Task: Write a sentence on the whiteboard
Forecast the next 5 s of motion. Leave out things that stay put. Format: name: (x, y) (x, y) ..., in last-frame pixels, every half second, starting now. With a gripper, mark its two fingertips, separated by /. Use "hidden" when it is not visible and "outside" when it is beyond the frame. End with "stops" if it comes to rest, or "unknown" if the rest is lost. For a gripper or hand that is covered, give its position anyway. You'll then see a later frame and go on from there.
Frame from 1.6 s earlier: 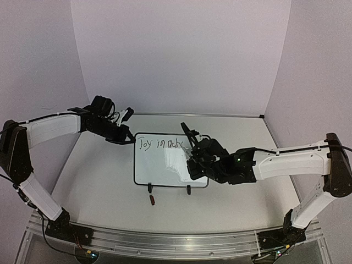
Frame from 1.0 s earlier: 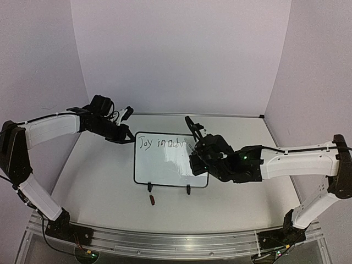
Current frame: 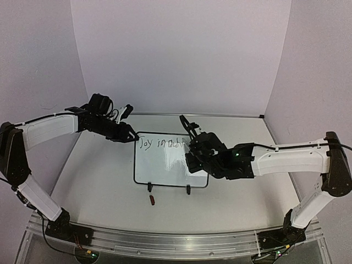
white marker pen: (191, 150) (193, 151) (195, 153) (194, 155) (193, 157) (193, 157) (193, 156) (192, 155) (192, 157) (194, 157) (197, 156)
right gripper: (186, 154)/(191, 151) (189, 156)/(194, 153) (192, 157)/(196, 154) (192, 160)/(196, 156) (190, 162)/(195, 159) (190, 162)/(194, 159) (190, 160)/(194, 158) (189, 159)/(193, 157) (189, 161)/(193, 159) (191, 162)/(195, 159) (193, 160)/(198, 157)

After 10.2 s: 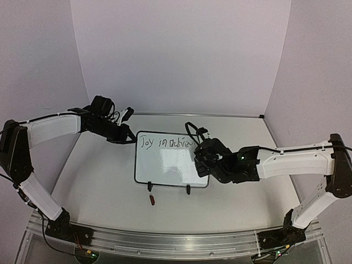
white marker pen: (199, 153) (199, 154) (200, 157) (202, 156) (208, 152) (213, 150) (213, 153) (214, 154) (210, 157) (210, 153) (209, 154)
left gripper: (136, 140)/(135, 142) (136, 140)/(135, 142) (136, 140)/(135, 142) (136, 139)/(135, 142) (136, 138)/(135, 140) (136, 136)/(135, 138) (139, 132)/(138, 135) (137, 134)/(136, 136) (138, 141)/(137, 143) (138, 143)/(136, 145) (137, 144)/(136, 146)
right gripper: (195, 158)/(199, 156) (195, 159)/(199, 156) (196, 161)/(200, 158) (198, 161)/(202, 159) (204, 157)/(209, 154) (210, 154)/(214, 151) (211, 155)/(215, 153) (213, 158)/(217, 155) (209, 160)/(212, 157) (208, 156)/(212, 153) (208, 157)/(211, 154)

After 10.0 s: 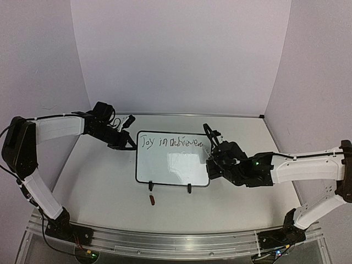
white marker pen: (210, 157) (211, 156) (212, 157) (211, 159) (213, 158) (216, 154) (214, 158) stops
right gripper: (207, 161)/(211, 158) (208, 160)/(212, 157) (209, 160)/(213, 158) (209, 164)/(213, 161) (211, 162)/(215, 159) (214, 157)/(218, 154) (211, 161)/(215, 159) (209, 162)/(213, 159) stops

